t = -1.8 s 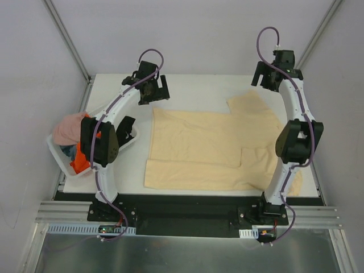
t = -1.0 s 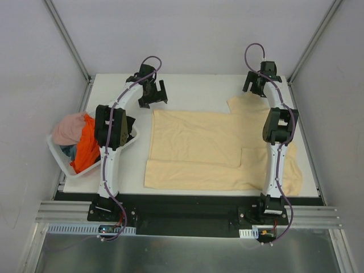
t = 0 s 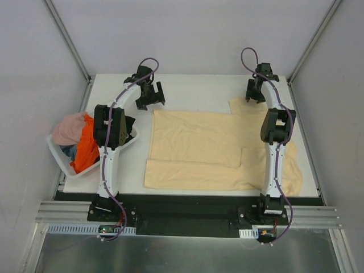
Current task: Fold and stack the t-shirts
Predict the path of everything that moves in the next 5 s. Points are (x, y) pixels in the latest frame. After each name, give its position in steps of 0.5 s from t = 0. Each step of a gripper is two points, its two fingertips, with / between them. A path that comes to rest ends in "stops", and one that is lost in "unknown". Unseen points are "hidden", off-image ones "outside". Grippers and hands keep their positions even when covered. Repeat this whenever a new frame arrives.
yellow t-shirt: (227, 150) (227, 150) (227, 150) (227, 150) (227, 151) (226, 154) (224, 161) (223, 164) stops
robot's left gripper: (147, 109)/(164, 104) (148, 109)/(164, 104) (154, 110)/(162, 107) (158, 111)/(159, 111) (160, 114)/(160, 114) (159, 125)/(160, 125) (155, 138)/(156, 138) (153, 144)/(154, 144) (150, 152)/(153, 151) (149, 152)/(167, 149) (162, 155)/(179, 153)
robot's right gripper: (249, 101)/(257, 102) (248, 102)/(248, 102) (248, 101)/(248, 101) (248, 100)/(249, 100) (252, 96)/(252, 96) (256, 113)/(256, 113) (270, 131)/(270, 131) (275, 148)/(275, 148) (276, 164)/(278, 164) (267, 162)/(288, 174) (253, 152)/(272, 162)

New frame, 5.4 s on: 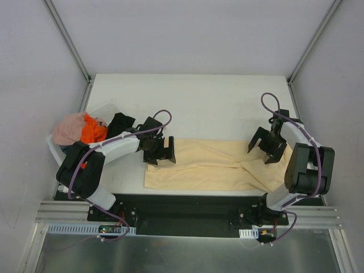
yellow t-shirt: (222, 165) (222, 165) (221, 165) (221, 165) (221, 165) (221, 165) (221, 165) (221, 165) (221, 165) (222, 164) (225, 155)
robot's right gripper: (249, 152)/(266, 162) (247, 154)/(264, 164) (253, 159)/(265, 165) (259, 160)/(260, 161) (258, 164)/(259, 164) (240, 182)/(249, 188) (239, 167)/(259, 177) (223, 177)/(241, 184) (226, 164)/(243, 173) (253, 154)/(265, 169) (255, 132)/(265, 147)

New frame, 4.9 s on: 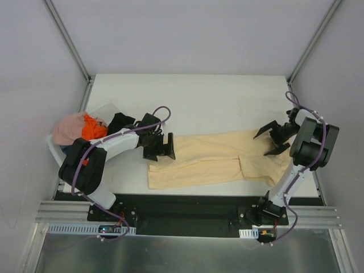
yellow t-shirt: (225, 158) (227, 132) (219, 133) (211, 135) (209, 135) (212, 133) (217, 132) stops
robot's left gripper: (158, 160)/(175, 158) (167, 168)/(184, 166) (183, 198)/(199, 201) (180, 182)/(194, 187) (171, 156)/(185, 158) (179, 176)/(193, 177) (199, 177)/(213, 180) (186, 174)/(201, 179) (184, 183)/(196, 183) (190, 184)/(190, 185) (187, 186)/(188, 186)
robot's right gripper: (255, 138)/(265, 154) (245, 100)/(256, 112) (215, 94)/(228, 101) (216, 94)/(230, 101) (197, 151)/(213, 156) (201, 148)/(218, 154) (214, 135)/(230, 142) (227, 151)/(243, 157) (231, 171)/(249, 179) (234, 178)/(246, 184) (236, 185)/(236, 185)

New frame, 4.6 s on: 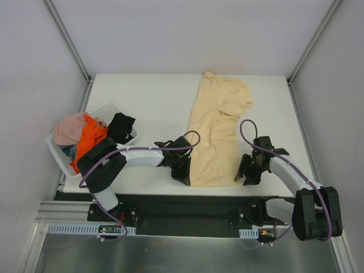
yellow t-shirt: (219, 131) (218, 134) (216, 137) (218, 128) (218, 124) (218, 122) (218, 122) (218, 122) (218, 122) (217, 131) (213, 143)
robot's left gripper: (189, 185)/(190, 185) (185, 188)/(186, 188) (183, 195)/(183, 195) (191, 165)/(191, 165) (197, 136)/(197, 135) (199, 123)/(200, 123) (191, 125)/(201, 122) (180, 132)/(196, 129) (184, 152)/(191, 151) (187, 159)/(187, 159) (173, 182)/(187, 181)
robot's right gripper: (235, 179)/(243, 183) (235, 189)/(235, 189) (231, 194)/(231, 194) (238, 174)/(238, 174) (240, 146)/(240, 146) (239, 132)/(240, 132) (237, 129)/(243, 132) (230, 135)/(246, 144) (212, 145)/(227, 151) (212, 152)/(226, 158) (224, 163)/(241, 168)

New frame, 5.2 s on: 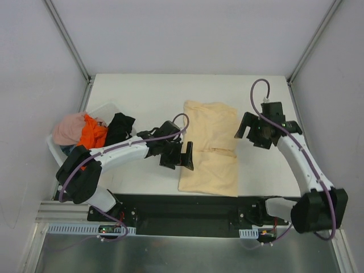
robot's left gripper: (175, 168)/(193, 168) (160, 154)/(178, 152) (160, 151)/(178, 149) (161, 151)/(179, 149) (160, 151)/(178, 149) (160, 152)/(178, 150) (159, 154)/(177, 152) (159, 154)/(177, 152) (159, 153)/(177, 151) (158, 154)/(176, 152) (161, 162)/(179, 161)
robot's right gripper: (236, 137)/(254, 145) (245, 126)/(252, 131) (242, 126)/(243, 127) (233, 120)/(233, 120) (230, 122)/(231, 122) (244, 120)/(251, 124) (238, 125)/(239, 126) (238, 120)/(238, 120) (227, 114)/(227, 114) (227, 117)/(233, 120) (231, 115)/(247, 123)

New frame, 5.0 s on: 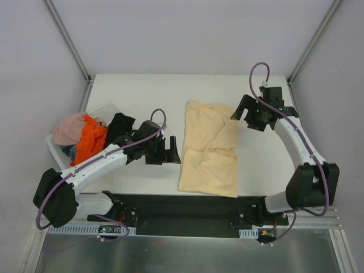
yellow t-shirt: (210, 149) (210, 149) (210, 149) (210, 149) (210, 149) (207, 154) (205, 151) (203, 143) (202, 137) stops
robot's left gripper: (162, 163)/(180, 162) (163, 178)/(180, 177) (166, 184)/(181, 182) (177, 186)/(183, 185) (183, 186)/(184, 186) (181, 186)/(182, 186) (175, 183)/(175, 183) (177, 140)/(177, 140) (182, 115)/(182, 115) (181, 113)/(195, 107) (173, 118)/(189, 115)
robot's right gripper: (232, 118)/(248, 126) (232, 154)/(248, 160) (227, 187)/(244, 192) (228, 195)/(238, 197) (231, 193)/(238, 195) (227, 193)/(227, 193) (223, 185)/(223, 185) (229, 155)/(229, 155) (231, 130)/(231, 130) (228, 116)/(238, 125) (224, 133)/(240, 141)

